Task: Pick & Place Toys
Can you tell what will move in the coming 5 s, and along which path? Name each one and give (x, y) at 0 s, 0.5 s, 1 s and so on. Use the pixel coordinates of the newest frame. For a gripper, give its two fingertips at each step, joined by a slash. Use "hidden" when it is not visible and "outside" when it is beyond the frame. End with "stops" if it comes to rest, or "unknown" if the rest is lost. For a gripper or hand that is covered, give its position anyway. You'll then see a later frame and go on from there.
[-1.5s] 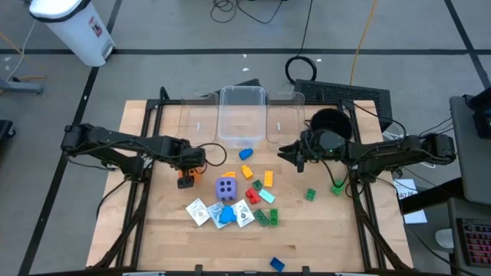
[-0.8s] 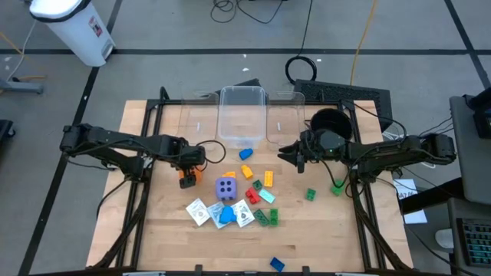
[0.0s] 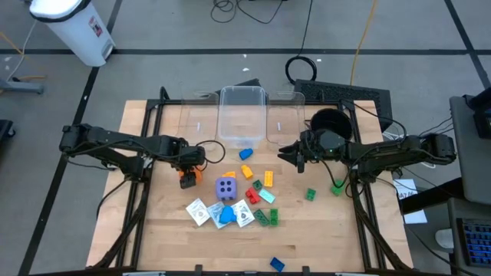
orange foam die: (190, 174) (192, 176) (193, 178) (192, 179) (201, 164) (211, 150) (224, 133) (231, 115) (232, 121) stops
robot's left gripper: (188, 170)/(190, 182) (190, 170)/(193, 182) (189, 167)/(194, 185) (189, 170)/(193, 187) (191, 170)/(194, 185) (195, 154)/(201, 167) (220, 123)/(225, 137) (224, 105)/(228, 121) (226, 111)/(227, 127) stops
robot's right gripper: (277, 155)/(278, 150) (277, 155)/(278, 150) (277, 155)/(278, 150) (277, 155)/(278, 151) (277, 155)/(278, 150) (278, 140)/(278, 137) (276, 124)/(276, 122) (263, 132)/(264, 124) (246, 141)/(248, 132) (254, 131)/(254, 118) (248, 137)/(246, 121)

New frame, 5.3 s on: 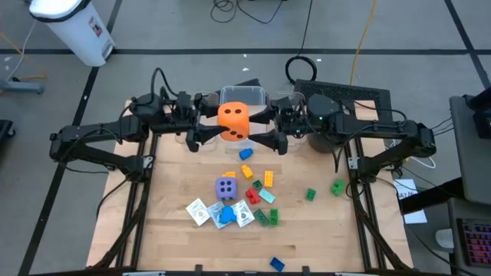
orange foam die: (233, 121) (234, 115) (235, 117) (235, 119) (237, 121) (238, 121) (238, 118) (236, 109) (236, 97) (242, 98) (239, 108)
robot's left gripper: (229, 110)/(228, 126) (235, 112)/(233, 127) (236, 118)/(233, 132) (237, 121)/(233, 135) (240, 124)/(236, 138) (241, 123)/(236, 138) (240, 114)/(236, 131) (235, 99)/(233, 116) (238, 92)/(241, 105) (240, 97)/(246, 107) (234, 100)/(242, 110)
robot's right gripper: (249, 137)/(246, 121) (246, 128)/(245, 112) (246, 129)/(245, 112) (247, 129)/(244, 112) (247, 128)/(245, 114) (246, 129)/(245, 117) (246, 127)/(245, 114) (247, 115)/(247, 103) (239, 108)/(243, 100) (247, 104)/(253, 97) (253, 99)/(259, 93)

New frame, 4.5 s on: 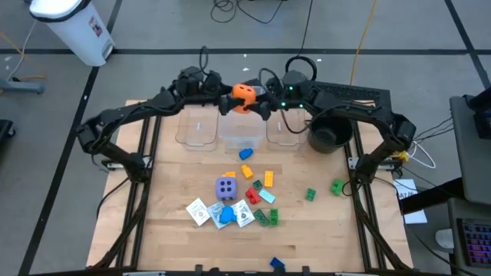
orange foam die: (242, 98) (239, 108) (241, 108) (243, 108) (243, 109) (244, 110) (244, 112) (244, 111) (246, 110) (244, 108) (241, 106)
robot's left gripper: (240, 97)/(246, 107) (234, 100)/(242, 110) (242, 98)/(250, 108) (239, 98)/(247, 110) (242, 100)/(249, 116) (242, 100)/(249, 115) (241, 101)/(248, 117) (239, 99)/(247, 114) (245, 99)/(252, 115) (243, 94)/(250, 111) (242, 91)/(249, 109)
robot's right gripper: (247, 104)/(253, 97) (253, 99)/(259, 93) (254, 99)/(260, 93) (256, 102)/(262, 96) (256, 103)/(262, 97) (256, 103)/(262, 97) (247, 102)/(251, 98) (250, 97)/(252, 95) (241, 102)/(241, 102) (243, 104)/(243, 104) (247, 104)/(247, 104)

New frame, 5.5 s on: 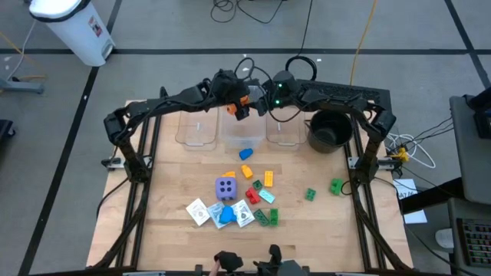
orange foam die: (238, 103) (240, 109) (242, 113) stops
robot's left gripper: (245, 84)/(253, 102) (244, 85)/(253, 103) (233, 87)/(242, 99) (242, 103)/(248, 116) (245, 136)/(246, 143) (235, 153)/(236, 160) (235, 172)/(236, 178) (236, 168)/(238, 175) (232, 154)/(235, 162) (230, 151)/(233, 160) (230, 150)/(234, 158)
robot's right gripper: (249, 105)/(249, 105) (253, 93)/(253, 93) (257, 88)/(257, 88) (266, 113)/(266, 113) (269, 147)/(269, 147) (287, 177)/(287, 177) (313, 188)/(313, 188) (337, 175)/(337, 175) (333, 177)/(338, 175) (333, 187)/(344, 185) (332, 190)/(341, 189)

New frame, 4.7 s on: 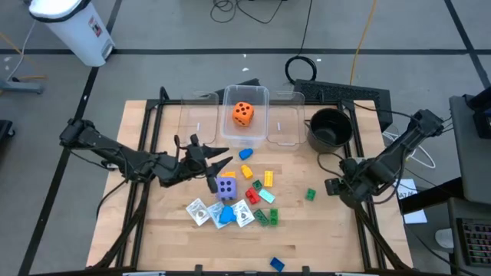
green toy block: hidden hidden (333, 185) (326, 181) (320, 178) (318, 177) (317, 177) (317, 178) (317, 178) (316, 178) hidden
robot's left gripper: (230, 150)/(234, 158) (230, 150)/(234, 158) (232, 153)/(235, 161) (233, 153)/(236, 161) (234, 153)/(236, 161) (234, 153)/(236, 161) (234, 152)/(236, 160) (234, 139)/(237, 144) stops
robot's right gripper: (335, 186)/(345, 185) (333, 189)/(342, 188) (332, 189)/(341, 189) (333, 189)/(341, 188) (310, 182)/(316, 181) (290, 166)/(293, 164) (288, 171)/(289, 166) (305, 172)/(303, 166) (322, 178)/(318, 168) (326, 184)/(318, 170) (324, 183)/(315, 171)

